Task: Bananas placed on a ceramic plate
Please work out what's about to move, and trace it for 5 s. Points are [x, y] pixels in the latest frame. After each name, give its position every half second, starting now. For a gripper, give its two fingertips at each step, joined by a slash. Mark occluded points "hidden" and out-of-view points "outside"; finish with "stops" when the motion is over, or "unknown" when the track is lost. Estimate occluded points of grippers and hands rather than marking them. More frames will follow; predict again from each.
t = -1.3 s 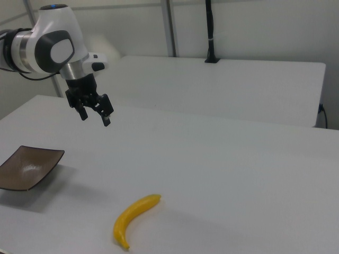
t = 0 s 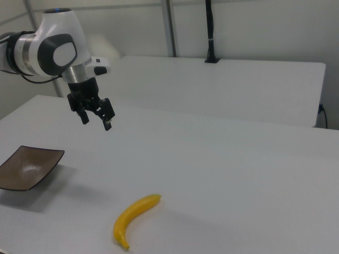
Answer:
yellow banana: [131, 215] [131, 215] [131, 215] [131, 215] [131, 215] [131, 214] [131, 212] [131, 211] [125, 184] [99, 162] [59, 145]
gripper: [108, 130]/[88, 124] [111, 133]/[91, 127] [124, 143]/[104, 137] [135, 155]/[114, 149] [134, 185]/[113, 178] [136, 210]/[115, 202] [136, 221]/[118, 214] [132, 220]/[124, 217] [129, 197]/[122, 194] [106, 161]/[99, 158] [61, 149]/[54, 146]

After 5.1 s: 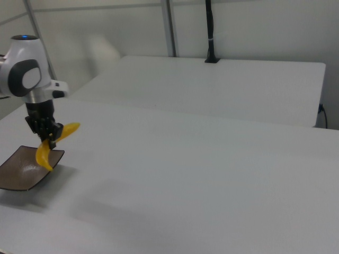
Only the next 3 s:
yellow banana: [51, 141] [32, 161] [28, 166] stops
gripper: [54, 148]/[47, 146] [34, 151]/[22, 146] [35, 146]/[17, 138] [63, 145]/[43, 144] [98, 132]/[77, 129] [108, 126]/[86, 119] [109, 125]/[87, 119]

